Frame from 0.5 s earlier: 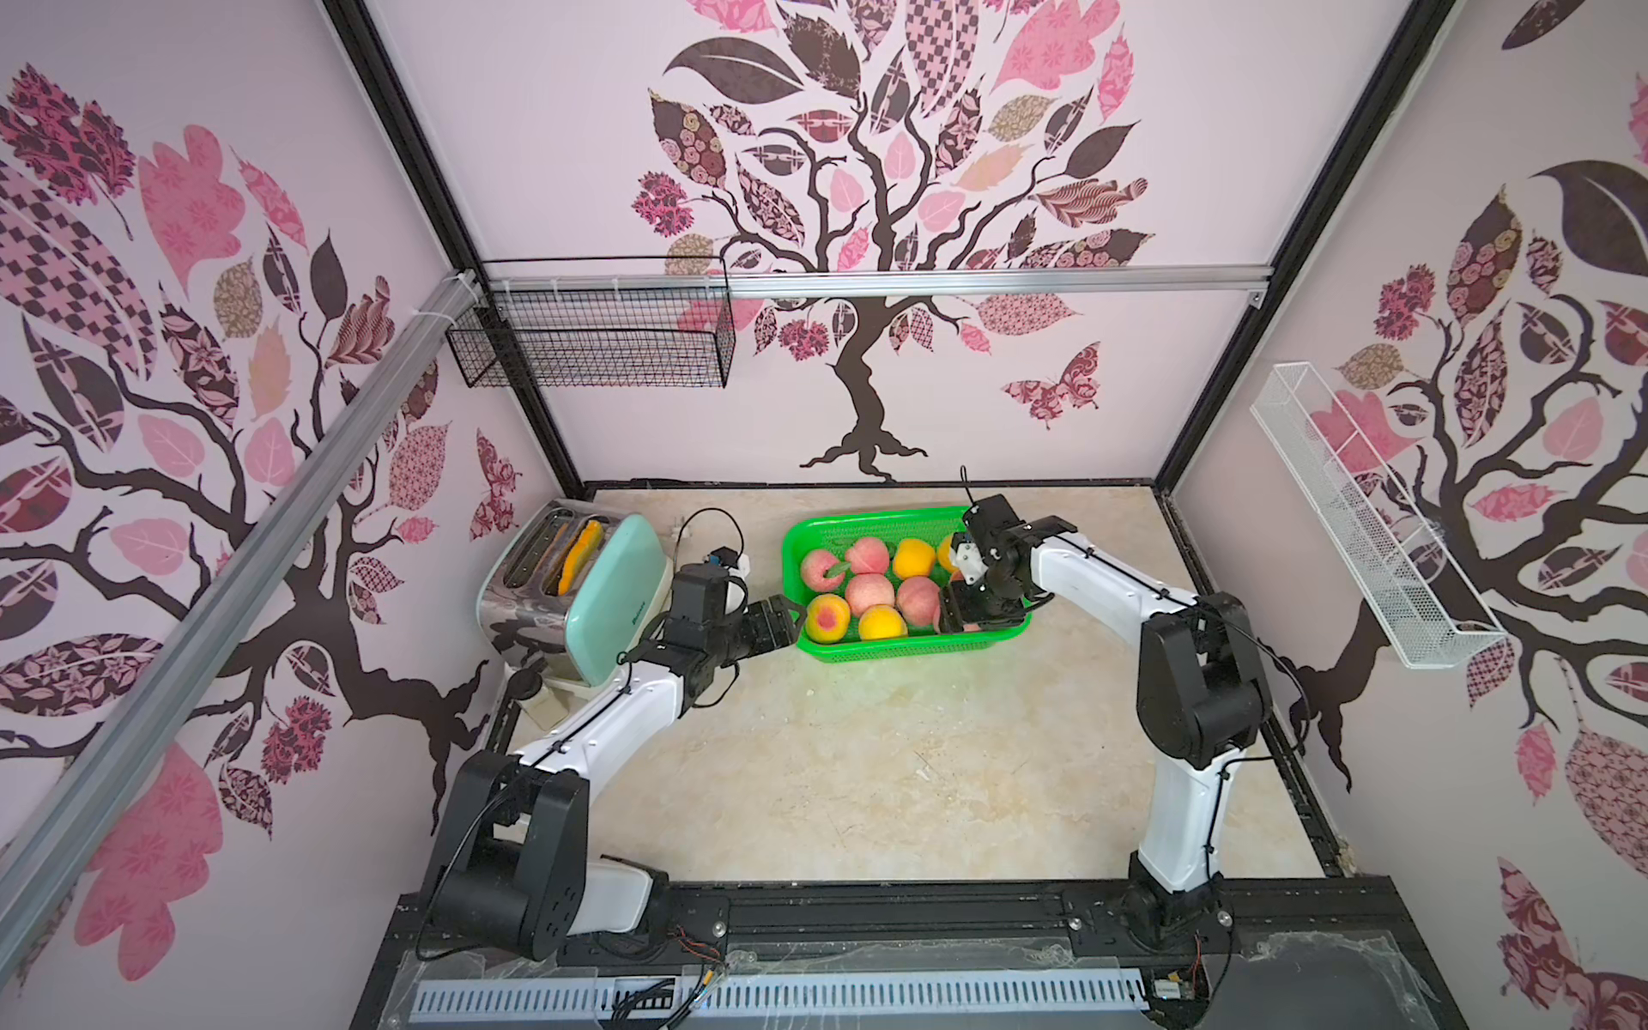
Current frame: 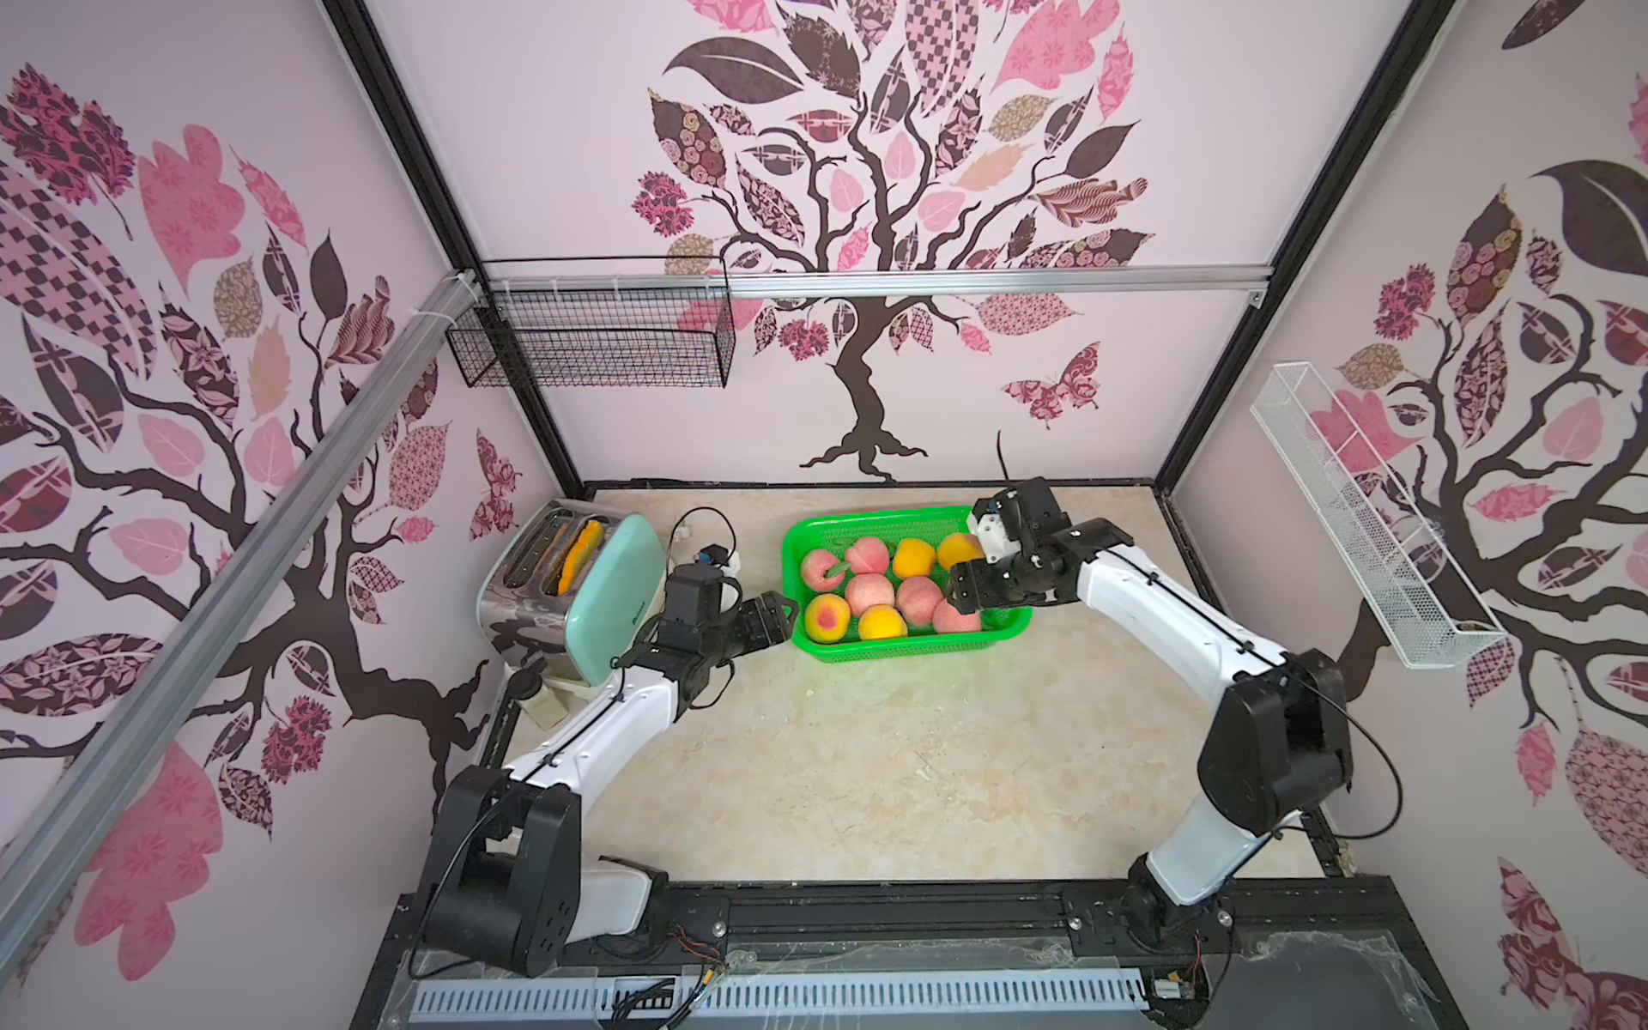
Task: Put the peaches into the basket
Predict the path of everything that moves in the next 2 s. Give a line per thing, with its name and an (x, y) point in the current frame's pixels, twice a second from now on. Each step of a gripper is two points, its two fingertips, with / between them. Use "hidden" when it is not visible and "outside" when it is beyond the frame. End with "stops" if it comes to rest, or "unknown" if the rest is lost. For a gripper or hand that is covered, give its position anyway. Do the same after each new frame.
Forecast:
robot's left gripper: (756, 620)/(796, 607) (676, 600)/(732, 574) (591, 638)/(652, 604) (615, 631)/(677, 615) (624, 625)/(686, 613)
robot's right gripper: (949, 598)/(996, 592) (1023, 566)/(1095, 567) (1113, 573)/(1181, 602) (1107, 613)/(1171, 640) (1064, 606)/(1126, 617)

